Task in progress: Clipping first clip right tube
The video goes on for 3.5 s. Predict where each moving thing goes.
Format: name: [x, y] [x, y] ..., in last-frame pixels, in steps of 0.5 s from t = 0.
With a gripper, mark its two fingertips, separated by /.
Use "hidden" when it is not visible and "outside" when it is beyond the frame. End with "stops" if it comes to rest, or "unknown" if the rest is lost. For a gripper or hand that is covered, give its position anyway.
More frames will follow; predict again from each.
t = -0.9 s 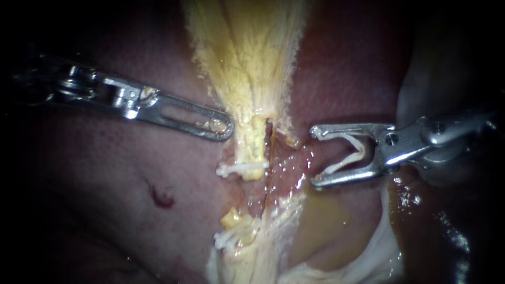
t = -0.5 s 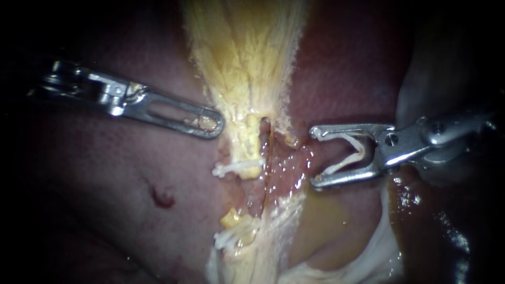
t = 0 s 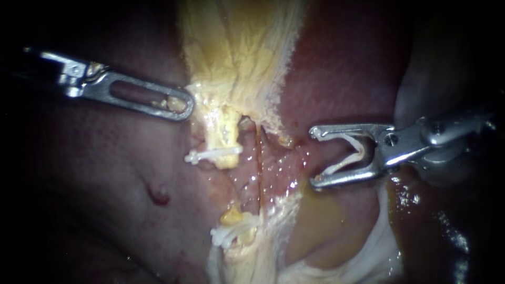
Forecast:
white surgical clip: [345, 153] [317, 171] [293, 188] [285, 199] [277, 210] [270, 219] [268, 220] [266, 222]
right gripper: [310, 132]/[312, 184] [286, 151]/[287, 200] [265, 170]/[266, 216] [255, 183]/[258, 229] [246, 196]/[251, 242] [238, 209]/[244, 250] [238, 218]/[242, 243] [238, 227]/[241, 237]

